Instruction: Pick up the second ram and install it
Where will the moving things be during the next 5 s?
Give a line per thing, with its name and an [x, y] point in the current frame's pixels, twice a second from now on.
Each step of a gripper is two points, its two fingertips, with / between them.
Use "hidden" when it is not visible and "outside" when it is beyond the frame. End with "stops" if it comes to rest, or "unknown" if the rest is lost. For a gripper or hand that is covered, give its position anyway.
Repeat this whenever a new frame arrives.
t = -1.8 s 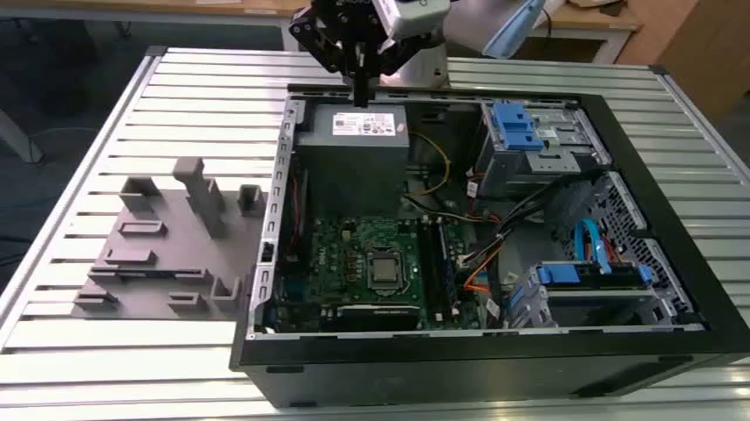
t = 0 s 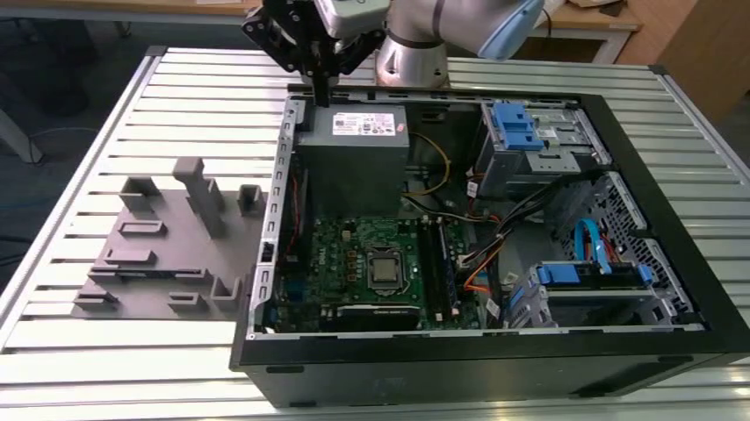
gripper: [325, 102]/[325, 102] [317, 102]/[317, 102] [312, 102]/[312, 102] [306, 103]/[306, 103] [296, 103]/[296, 103] [286, 103]/[286, 103] [277, 104]/[277, 104] [270, 105]/[270, 105] [261, 107]/[261, 107] [253, 108]/[253, 108] [245, 111]/[245, 111]

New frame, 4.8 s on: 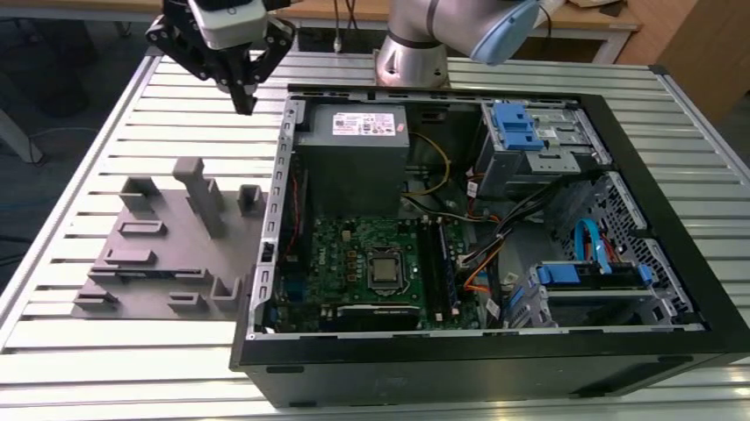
gripper: [248, 110]/[248, 110] [239, 115]/[239, 115] [225, 122]/[225, 122] [209, 129]/[209, 129] [195, 136]/[195, 136] [181, 143]/[181, 143] [169, 148]/[169, 148] [159, 154]/[159, 154] [151, 160]/[151, 160] [144, 167]/[144, 167] [137, 174]/[137, 174]

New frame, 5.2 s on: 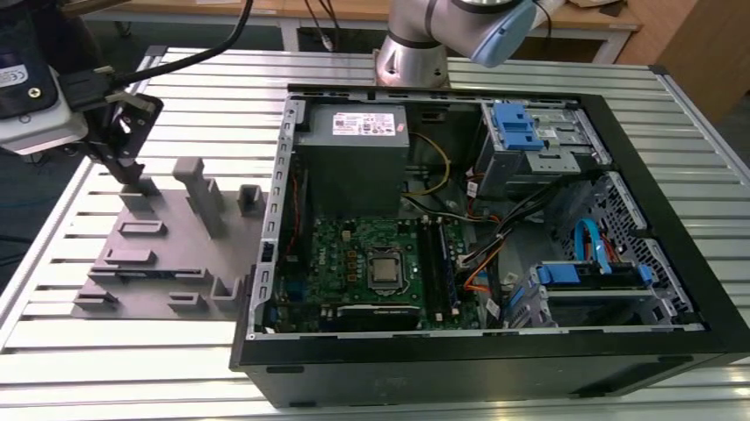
gripper: [135, 177]/[135, 177] [129, 184]/[129, 184] [124, 191]/[124, 191] [122, 198]/[122, 198] [119, 208]/[119, 208] [120, 217]/[120, 217] [123, 225]/[123, 225] [126, 230]/[126, 230] [130, 235]/[130, 235] [134, 239]/[134, 239] [137, 244]/[137, 244]

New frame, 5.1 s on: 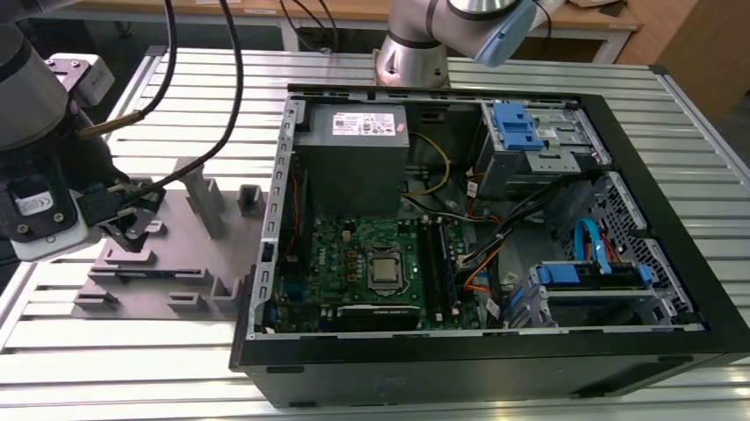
gripper: [138, 245]/[138, 245] [141, 249]/[141, 249] [145, 253]/[145, 253] [148, 258]/[148, 258] stops

